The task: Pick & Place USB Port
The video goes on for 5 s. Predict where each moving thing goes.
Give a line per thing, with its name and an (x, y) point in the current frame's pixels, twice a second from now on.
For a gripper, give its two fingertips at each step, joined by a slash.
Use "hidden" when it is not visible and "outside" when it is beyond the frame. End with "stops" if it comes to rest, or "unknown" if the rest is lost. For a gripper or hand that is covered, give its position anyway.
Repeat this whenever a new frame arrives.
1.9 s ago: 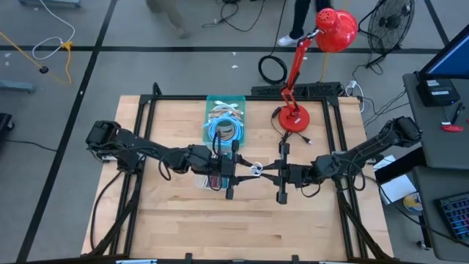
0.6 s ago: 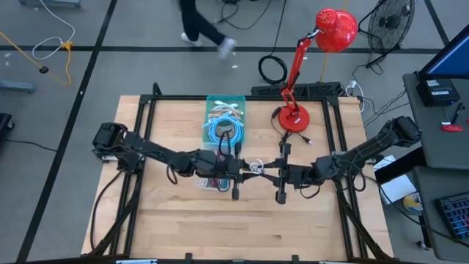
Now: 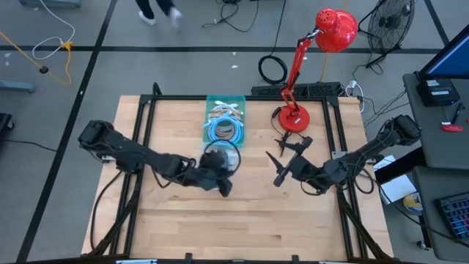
white coiled USB cable: (230, 161) hidden hidden hidden hidden hidden (204, 165) hidden hidden (205, 163) (205, 163)
robot's left gripper: (236, 172)/(236, 173) (205, 161)/(205, 162) (208, 171)/(209, 171) (206, 169)/(208, 170) (205, 169)/(208, 170) (211, 165)/(217, 168) (211, 151)/(217, 156) (215, 145)/(220, 152) (213, 156)/(218, 162) (216, 162)/(221, 169) (216, 162)/(221, 169)
robot's right gripper: (266, 151)/(274, 140) (268, 154)/(276, 143) (268, 155)/(276, 143) (269, 157)/(277, 146) (270, 159)/(277, 147) (270, 159)/(277, 147) (271, 162)/(278, 150) (277, 193)/(276, 188) (266, 168)/(266, 168) (269, 137)/(269, 137) (286, 150)/(286, 150)

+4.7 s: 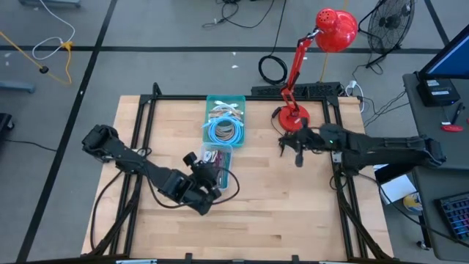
robot's left gripper: (216, 162)/(220, 169) (216, 161)/(221, 168) (216, 163)/(220, 170) (216, 163)/(220, 170) (216, 163)/(220, 170) (216, 162)/(220, 169) (201, 144)/(201, 144) (180, 141)/(180, 141) (188, 146)/(188, 147) (191, 144)/(191, 144) (191, 146)/(191, 146)
robot's right gripper: (277, 139)/(277, 139) (288, 157)/(288, 157) (290, 161)/(290, 161) (292, 164)/(292, 164) (291, 158)/(291, 158) (291, 154)/(291, 154) stops

